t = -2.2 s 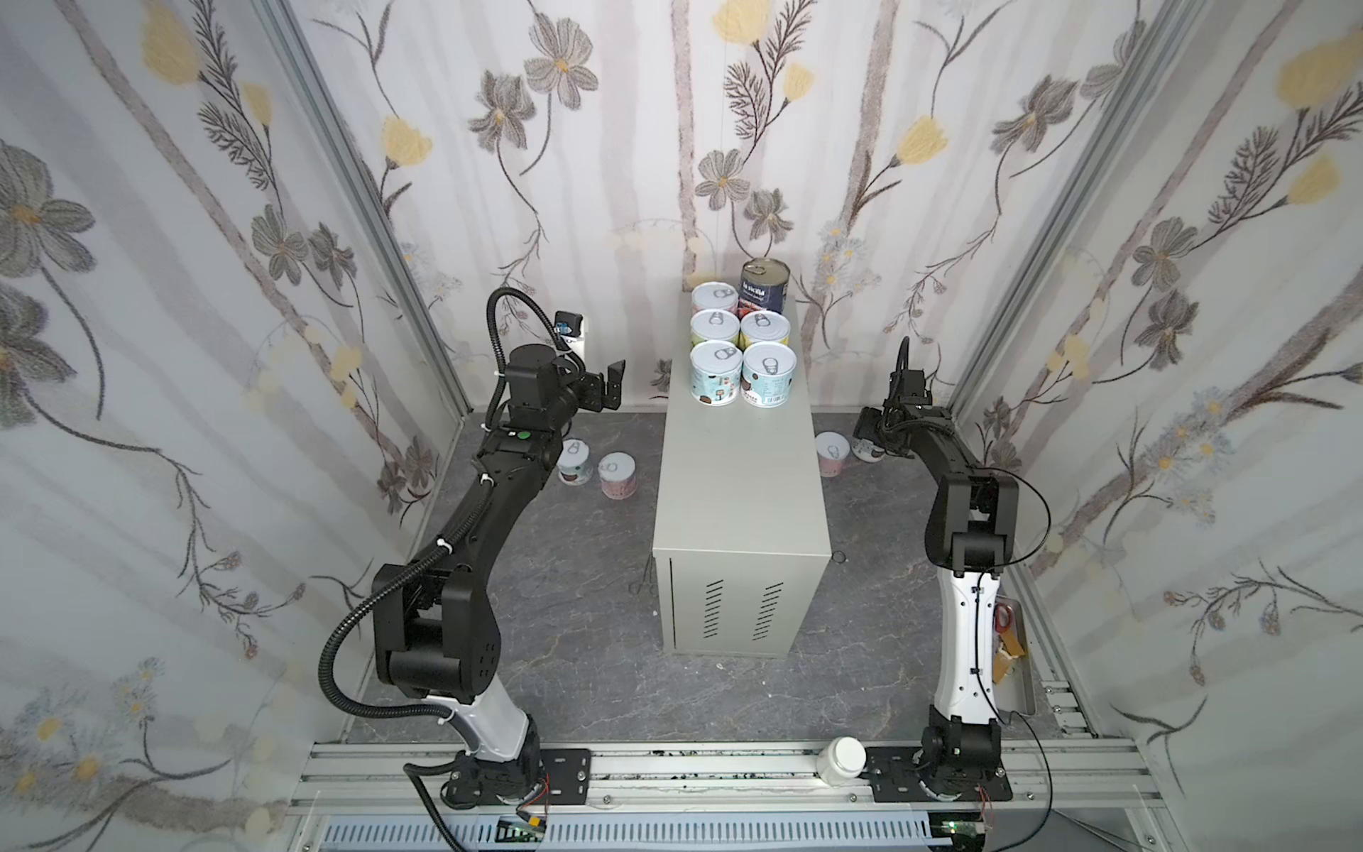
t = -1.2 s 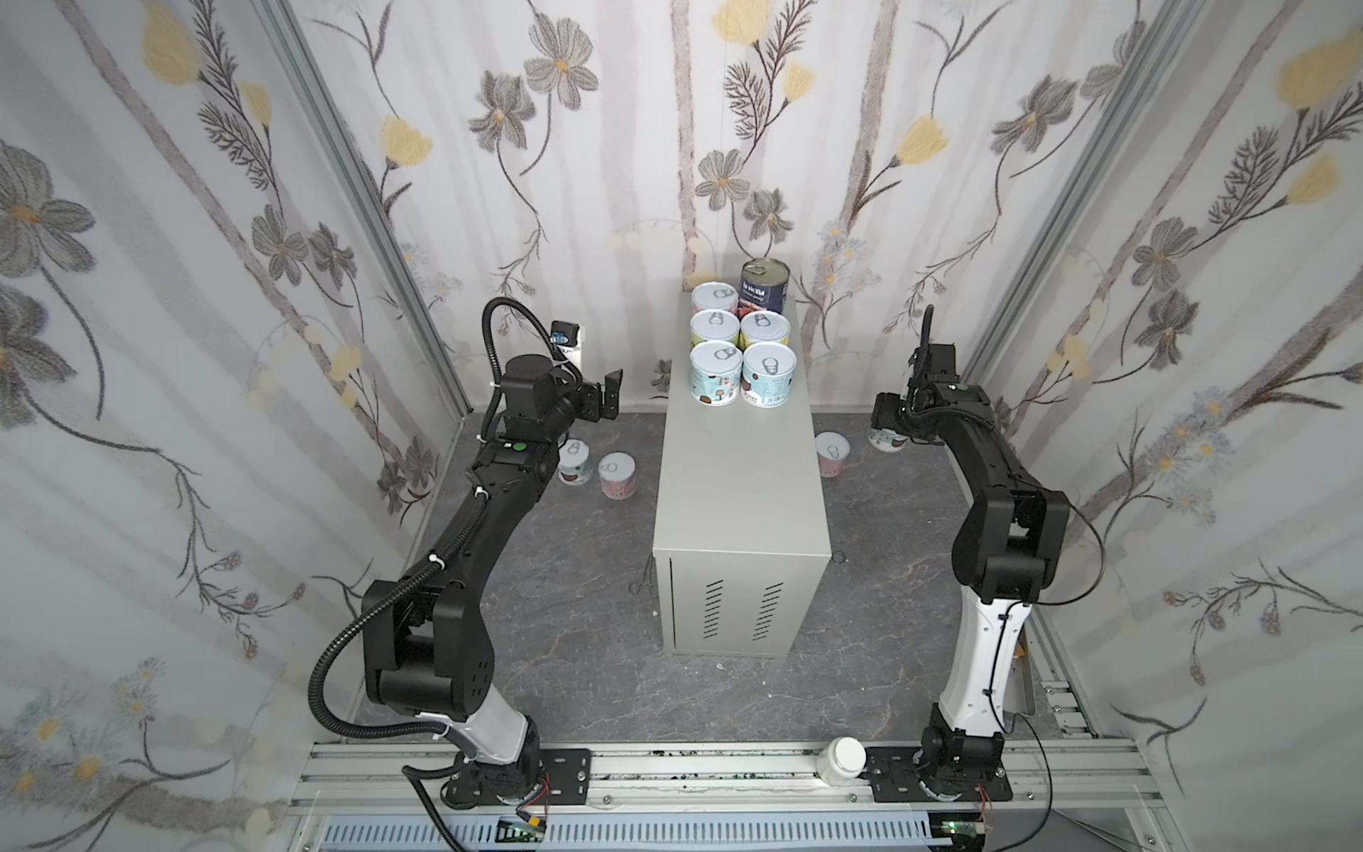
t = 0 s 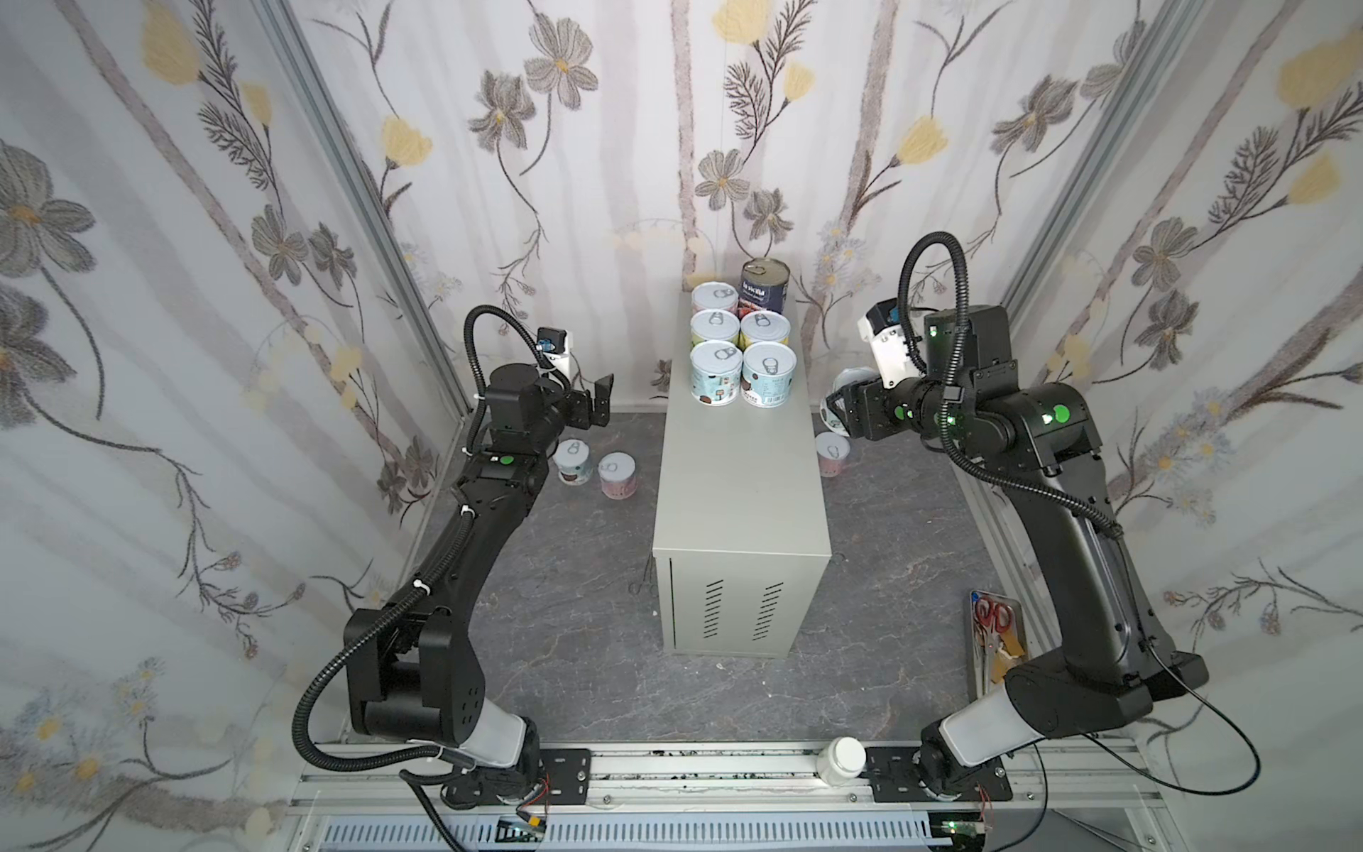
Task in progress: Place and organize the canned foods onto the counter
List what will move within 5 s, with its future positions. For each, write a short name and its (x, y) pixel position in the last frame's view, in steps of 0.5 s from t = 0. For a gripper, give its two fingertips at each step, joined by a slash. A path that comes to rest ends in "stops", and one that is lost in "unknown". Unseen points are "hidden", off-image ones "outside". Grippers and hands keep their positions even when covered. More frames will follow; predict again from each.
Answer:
light blue can: (852, 403) (811, 420) (788, 411) (780, 410) stops
robot's left gripper: (554, 366)/(610, 377) (555, 365)/(611, 377) (553, 371)/(610, 383) (551, 370)/(608, 381) (549, 370)/(607, 382) (549, 374)/(606, 385) (551, 385)/(607, 396) (553, 385)/(608, 396) (550, 382)/(606, 393) (550, 382)/(606, 393) (541, 399)/(597, 403)
robot's right gripper: (833, 400)/(877, 386) (792, 422)/(834, 401) (769, 414)/(809, 393) (762, 413)/(801, 392) (749, 416)/(794, 390) (767, 447)/(816, 415) (768, 455)/(812, 431) (764, 442)/(807, 419) (761, 440)/(799, 419) (759, 437)/(796, 416) (767, 432)/(817, 404)

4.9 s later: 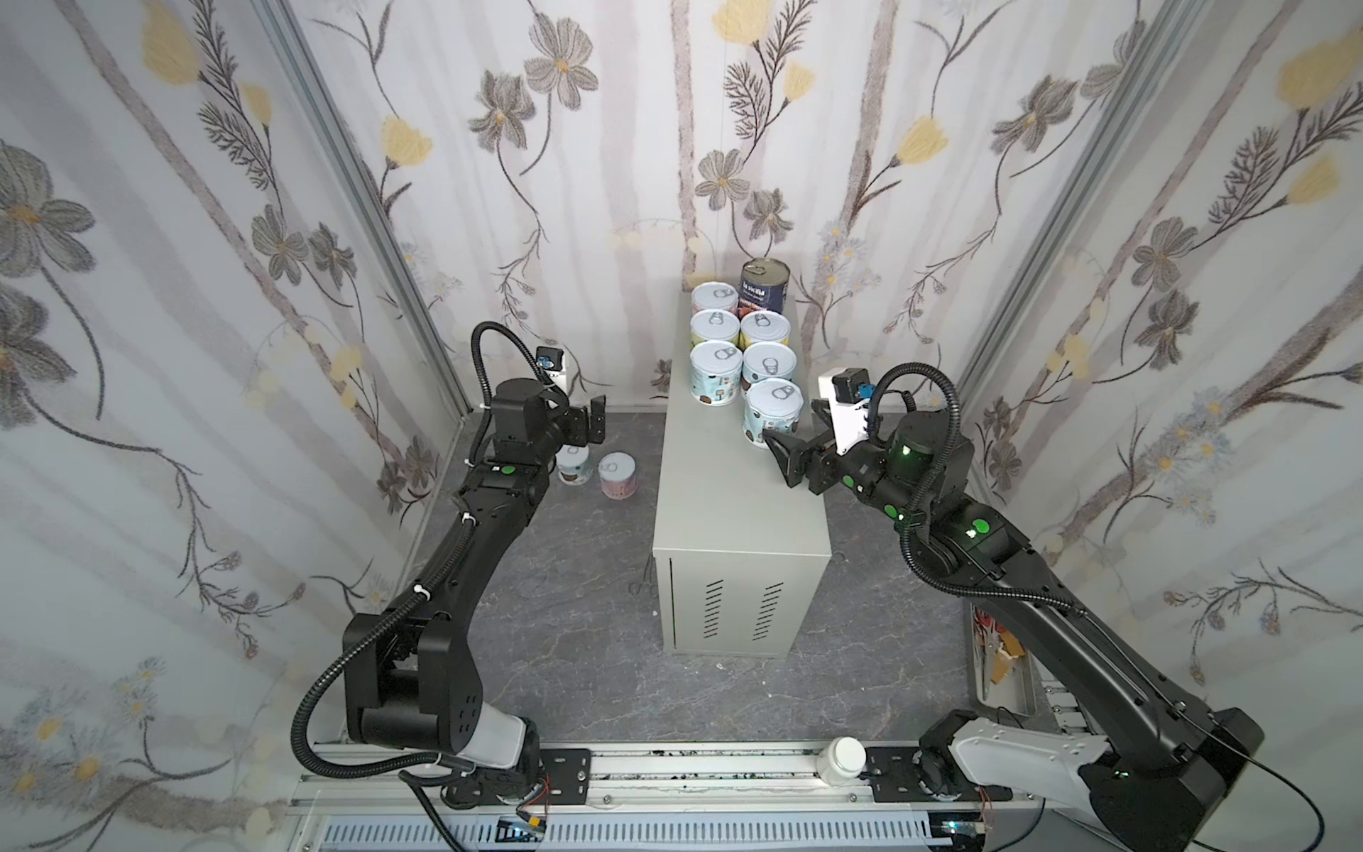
robot's left gripper: (545, 392)/(601, 399) (537, 415)/(589, 410) (547, 425)/(594, 417) (548, 444)/(592, 434) (552, 465)/(596, 456) (555, 473)/(594, 464) (556, 471)/(593, 463) (559, 471)/(593, 464) (559, 467)/(591, 461) (549, 446)/(584, 442) (555, 409)/(593, 408)
robot's right gripper: (764, 432)/(811, 405) (781, 432)/(836, 403) (804, 440)/(862, 417) (812, 444)/(870, 426) (806, 443)/(863, 426) (805, 444)/(861, 426) (799, 442)/(855, 423) (795, 441)/(850, 422) (792, 443)/(846, 423) (803, 431)/(858, 411) (808, 406)/(864, 382)

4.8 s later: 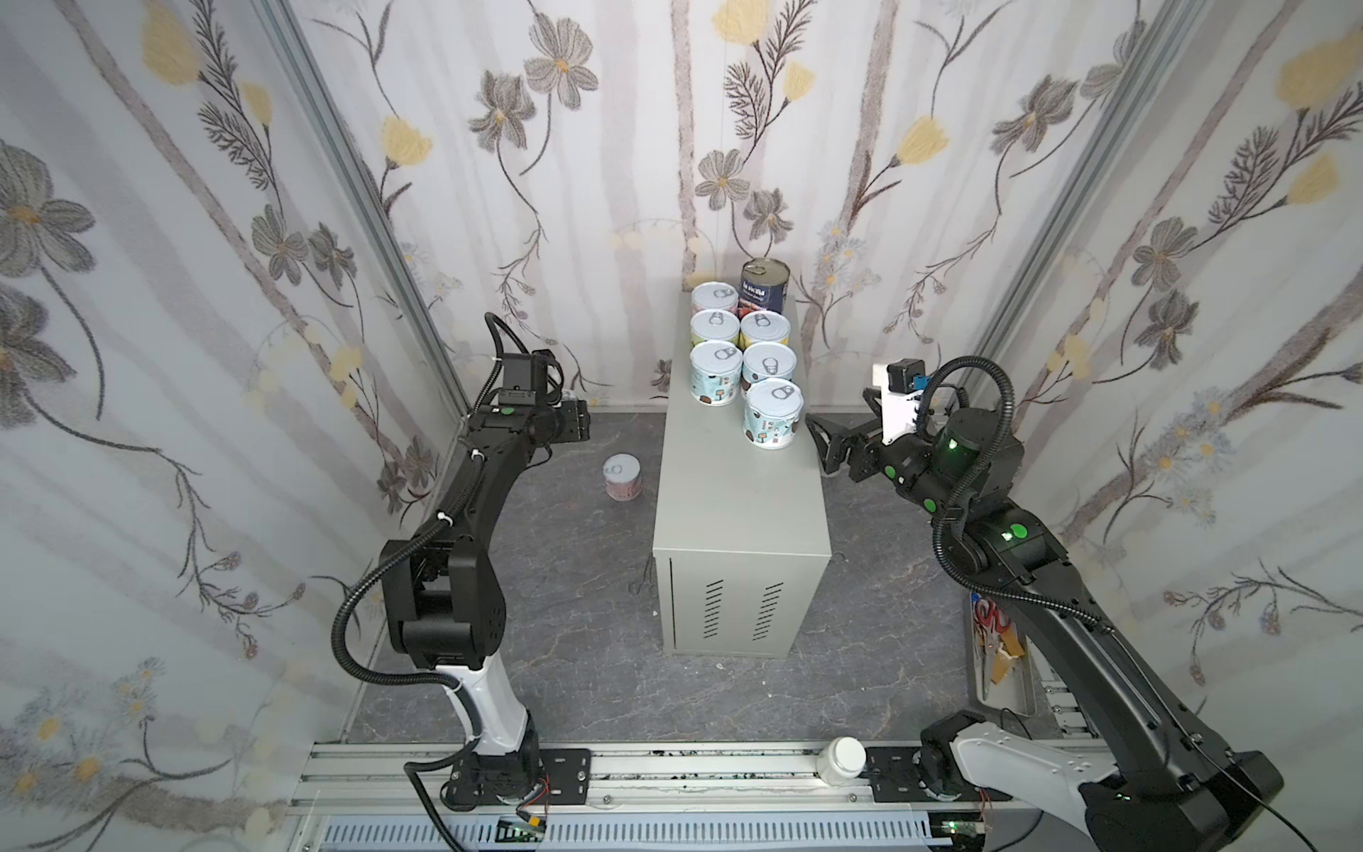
light blue can: hidden (571, 392) (613, 394) (665, 411) (695, 413) (707, 411) stops
robot's left gripper: (552, 422)/(589, 419) (564, 399)/(603, 400) (602, 399)/(639, 404) (655, 417)/(692, 436) (688, 416)/(724, 438) (688, 412)/(727, 437) (680, 420)/(724, 449) (660, 428)/(698, 459) (647, 411)/(677, 437) (670, 408)/(694, 435) (677, 415)/(697, 438)
robot's right gripper: (808, 417)/(863, 393) (812, 398)/(868, 375) (820, 403)/(876, 379) (819, 414)/(874, 388) (821, 427)/(874, 399) (816, 433)/(868, 404) (807, 438)/(856, 405) (795, 441)/(840, 403) (785, 447)/(828, 406) (777, 440)/(820, 404) (774, 436)/(817, 400)

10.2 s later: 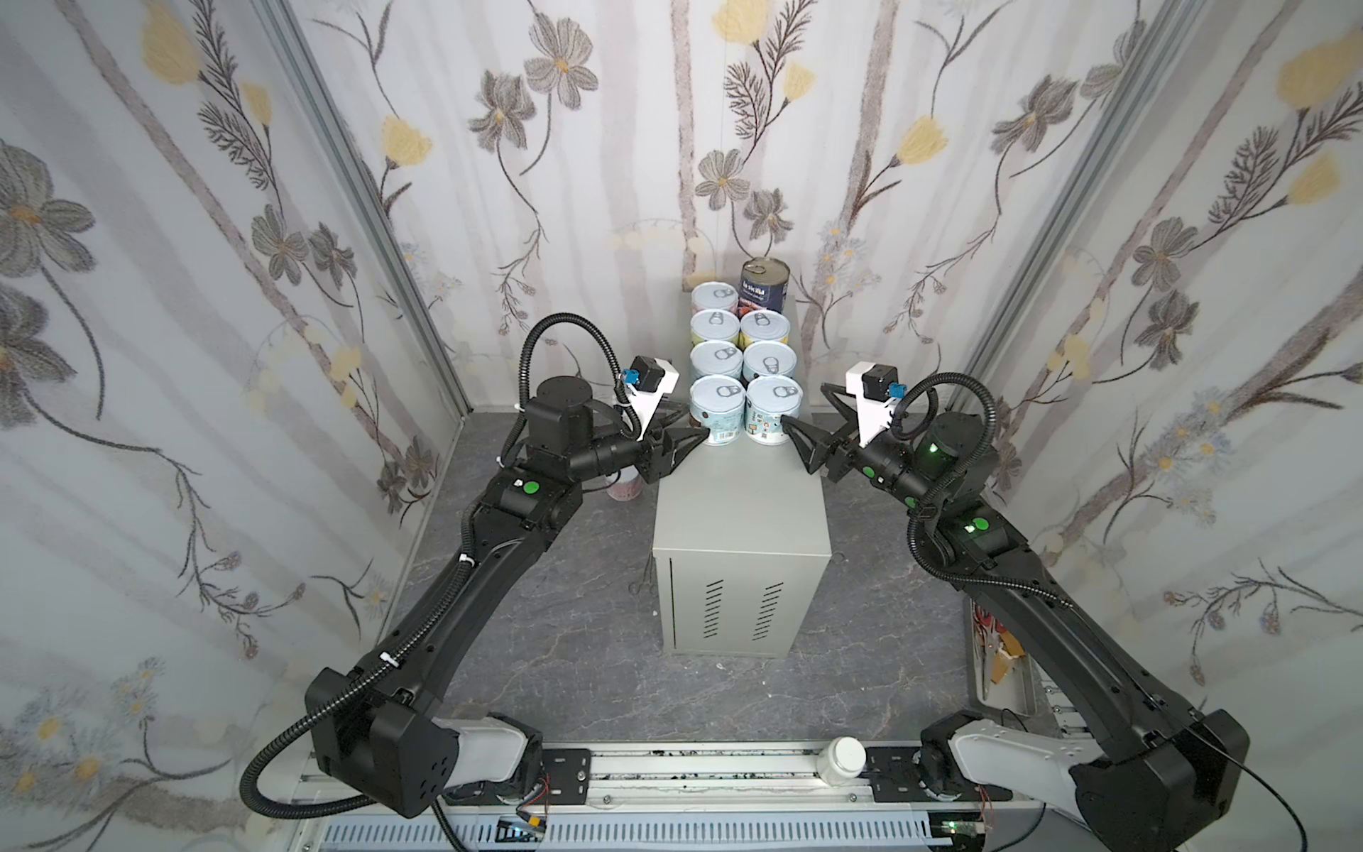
pink can: (831, 454) (831, 454) (831, 454) (831, 454) (831, 454) (831, 454) (831, 454) (833, 453) (839, 449) (846, 446) (871, 408)
robot's left gripper: (690, 410)/(709, 431) (688, 412)/(707, 434) (646, 392)/(684, 427) (582, 352)/(637, 377) (575, 354)/(629, 371) (572, 357)/(625, 373) (574, 363)/(624, 379) (576, 362)/(626, 377) (576, 361)/(626, 377) (572, 372)/(622, 387) (575, 392)/(623, 406)
robot's right gripper: (781, 419)/(820, 389) (783, 416)/(823, 387) (840, 375)/(898, 353) (855, 373)/(909, 372) (823, 404)/(867, 407) (810, 423)/(851, 429) (807, 437)/(847, 442) (808, 442)/(843, 445) (810, 443)/(841, 446) (822, 445)/(855, 446) (854, 393)/(895, 392)

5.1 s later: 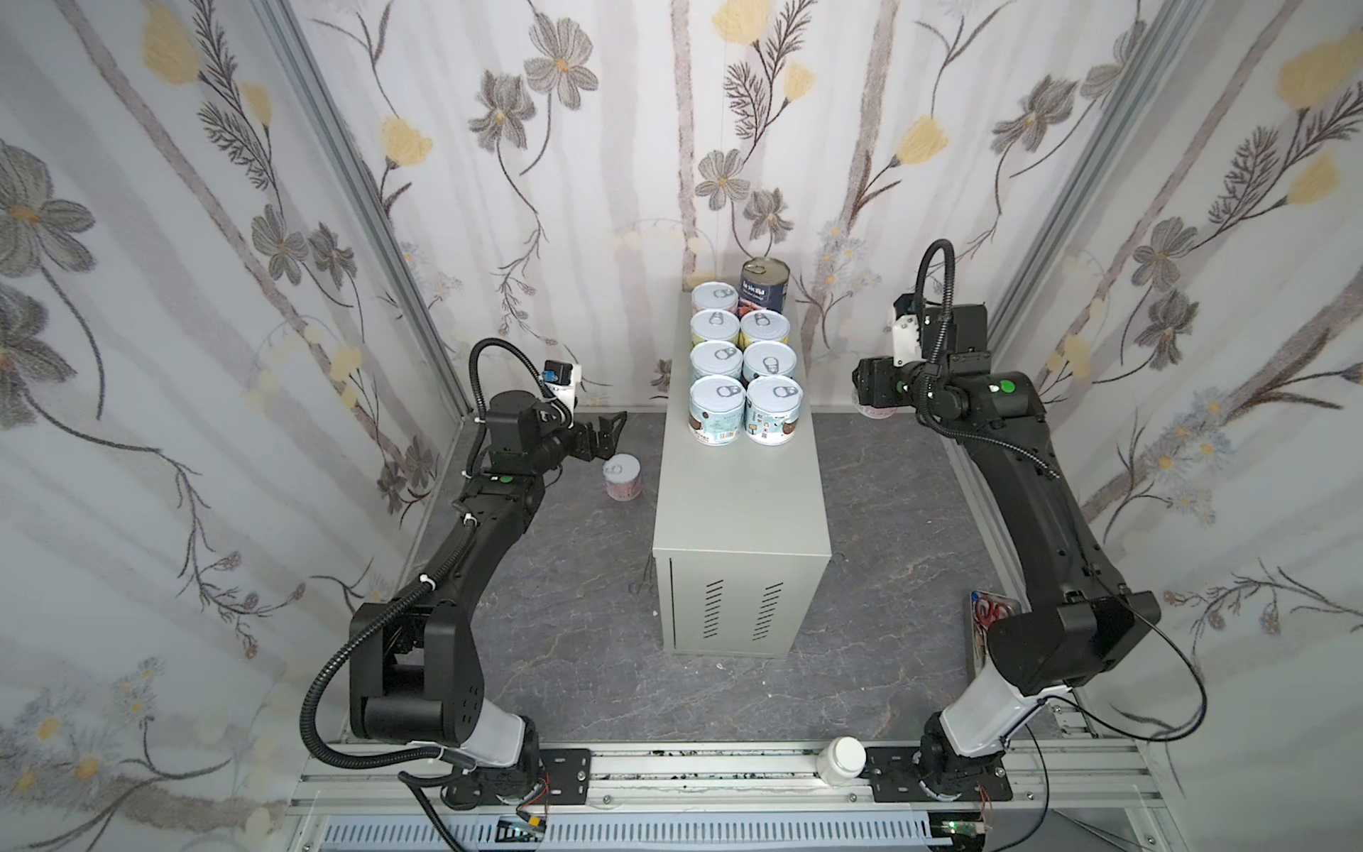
pink can: (880, 394) (844, 418) (808, 443) (779, 462) stops
robot's left gripper: (576, 401)/(624, 414) (569, 410)/(617, 418) (571, 419)/(618, 425) (573, 424)/(619, 427) (580, 426)/(626, 429) (586, 438)/(633, 442) (594, 444)/(640, 449) stops
robot's right gripper: (857, 374)/(901, 370) (836, 381)/(883, 364) (797, 425)/(841, 397) (751, 461)/(790, 429) (751, 467)/(789, 435) (744, 460)/(783, 430) (744, 460)/(783, 430) (746, 466)/(785, 433) (755, 474)/(806, 431) (768, 510)/(814, 477) (760, 492)/(804, 469)

